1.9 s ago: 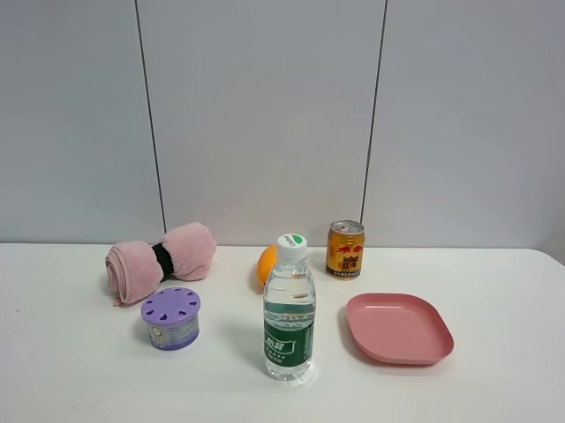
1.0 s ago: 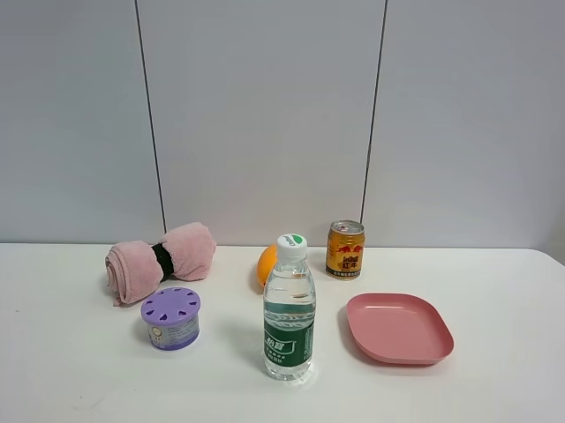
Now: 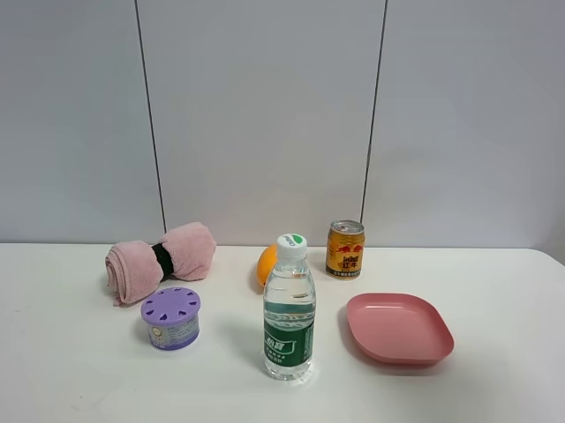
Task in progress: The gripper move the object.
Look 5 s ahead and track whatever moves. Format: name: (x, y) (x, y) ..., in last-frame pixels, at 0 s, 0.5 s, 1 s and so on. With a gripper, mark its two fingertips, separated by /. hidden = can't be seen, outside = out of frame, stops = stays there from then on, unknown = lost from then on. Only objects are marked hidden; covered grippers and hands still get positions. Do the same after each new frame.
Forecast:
black robot gripper: outside outside (403, 241)/(417, 235) (383, 252)/(398, 246) (367, 257)/(383, 251) (358, 251)/(373, 245) (354, 267)/(372, 260) (338, 265)/(368, 253) (324, 258)/(361, 247) (319, 255)/(356, 243) (324, 252)/(352, 244)

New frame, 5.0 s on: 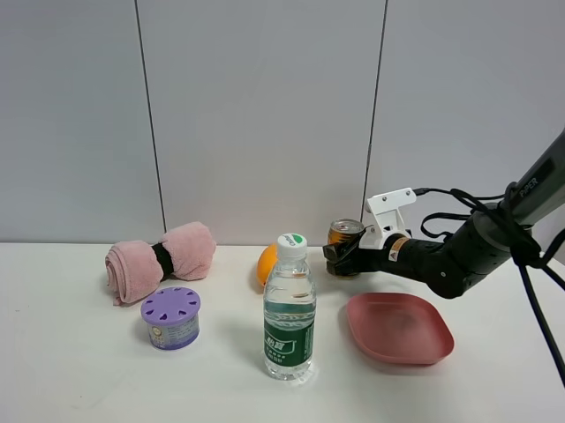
gold Red Bull can: (345, 249) (350, 246) (353, 197) (307, 125) (196, 131) (141, 189) (130, 266) (121, 328) (127, 347) (146, 339) (157, 348)
black robot gripper: (324, 252)/(352, 244) (330, 249)/(358, 242) (332, 199)/(362, 192) (285, 126)/(318, 119) (165, 126)/(209, 122) (101, 175)/(154, 174) (87, 258)/(144, 251) (79, 336)/(137, 316) (92, 370)/(145, 338) (114, 361)/(163, 332) (126, 369)/(175, 340)

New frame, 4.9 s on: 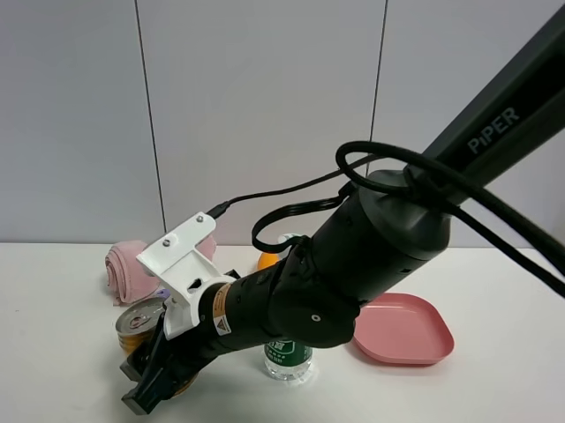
gold Red Bull can: (156, 347) (163, 354) (170, 360) stops
black robot gripper: (124, 368)/(174, 339) (131, 374)/(181, 346) (133, 380)/(195, 348) (130, 376)/(203, 342) (128, 323)/(198, 295) (126, 221)/(183, 206) (164, 112)/(207, 109) (338, 24)/(364, 25) (439, 37)/(459, 34) outside outside

